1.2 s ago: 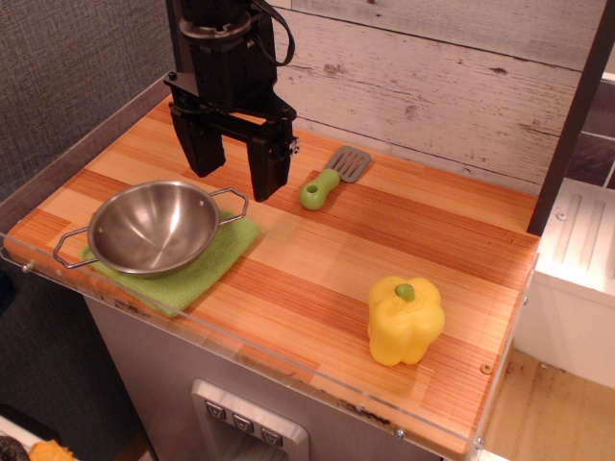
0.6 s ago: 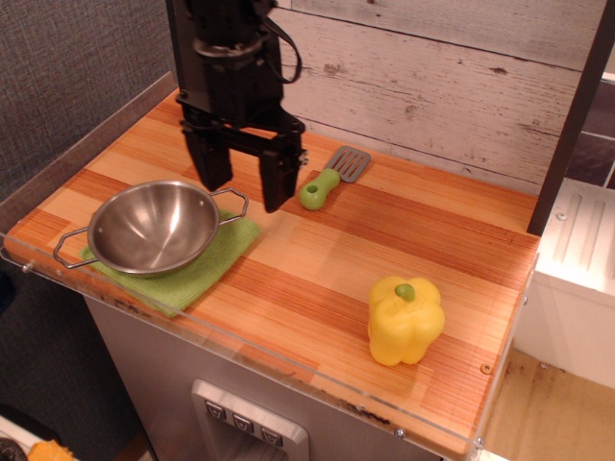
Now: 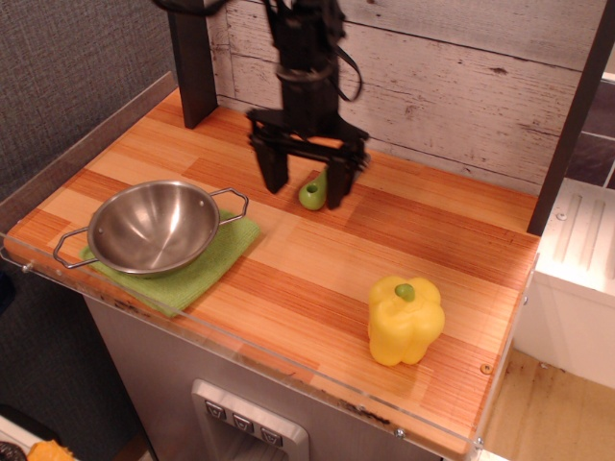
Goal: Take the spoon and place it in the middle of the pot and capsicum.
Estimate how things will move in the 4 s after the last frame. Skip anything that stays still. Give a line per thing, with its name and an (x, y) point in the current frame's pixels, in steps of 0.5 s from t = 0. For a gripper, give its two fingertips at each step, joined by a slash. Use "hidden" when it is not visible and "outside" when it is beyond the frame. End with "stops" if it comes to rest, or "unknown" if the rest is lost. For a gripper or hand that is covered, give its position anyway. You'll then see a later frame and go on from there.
green-handled grey spatula: (335, 177) (337, 176) (344, 170) (334, 211) (314, 285) (294, 294) (287, 296) stops
black robot gripper: (277, 190)/(332, 207) (304, 193)/(345, 207) (317, 186)/(344, 198) (305, 230)/(333, 245) (281, 307)/(308, 323) (257, 315)/(286, 332) (241, 307)/(285, 334) (215, 243)/(272, 275) (190, 165)/(251, 194)

